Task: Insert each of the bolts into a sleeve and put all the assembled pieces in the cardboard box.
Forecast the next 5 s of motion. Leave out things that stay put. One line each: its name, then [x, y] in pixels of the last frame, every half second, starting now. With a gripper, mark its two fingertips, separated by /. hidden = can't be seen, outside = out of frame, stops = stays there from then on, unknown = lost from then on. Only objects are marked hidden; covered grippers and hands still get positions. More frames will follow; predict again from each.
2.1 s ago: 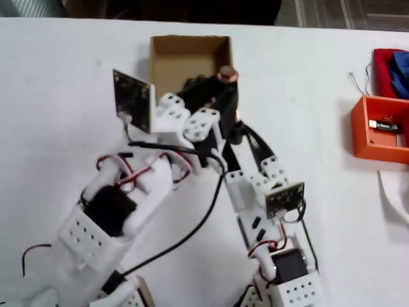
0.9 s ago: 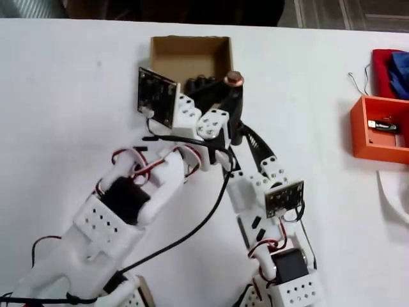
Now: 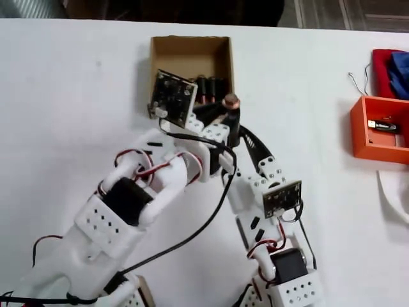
copper bolt: [232, 117] [232, 131] [233, 134] [237, 133] [236, 104] [218, 60] [201, 50] hidden hidden [176, 79] [176, 88]
black sleeve: [233, 135] [232, 138] [232, 139] [236, 137] [235, 108] [228, 71] hidden hidden hidden hidden [176, 86]
left gripper: [223, 105]/[237, 111] [224, 121]/[238, 128] [218, 121]/[234, 131] [181, 108]/[200, 118] [103, 117]/[123, 121] [61, 160]/[77, 161] [75, 178]/[89, 179] stops
right gripper: [224, 132]/[241, 127] [225, 132]/[242, 128] [226, 133]/[244, 129] [229, 129]/[248, 125] [227, 102]/[247, 97] [209, 64]/[227, 59] [187, 60]/[203, 57] [176, 69]/[192, 66] [173, 76]/[188, 73] [170, 83]/[186, 79] [170, 90]/[185, 86]

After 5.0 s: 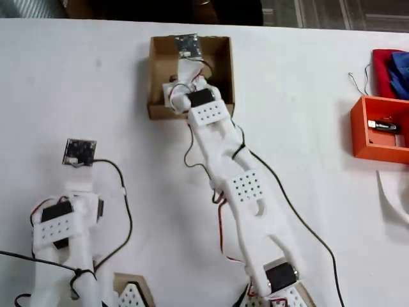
left gripper: [75, 178]/[89, 180] [75, 178]/[89, 180] [75, 178]/[89, 180] [67, 179]/[86, 180] [45, 179]/[77, 179] [76, 192]/[101, 196] [114, 201]/[129, 205] stops
right gripper: [170, 90]/[185, 86] [169, 90]/[187, 86] [173, 85]/[192, 80] [194, 72]/[214, 67] [242, 46]/[262, 44] [281, 101]/[299, 101] [292, 176]/[307, 178] [288, 187]/[303, 188] [285, 199]/[298, 199] [282, 203]/[295, 203] [281, 203]/[294, 203]

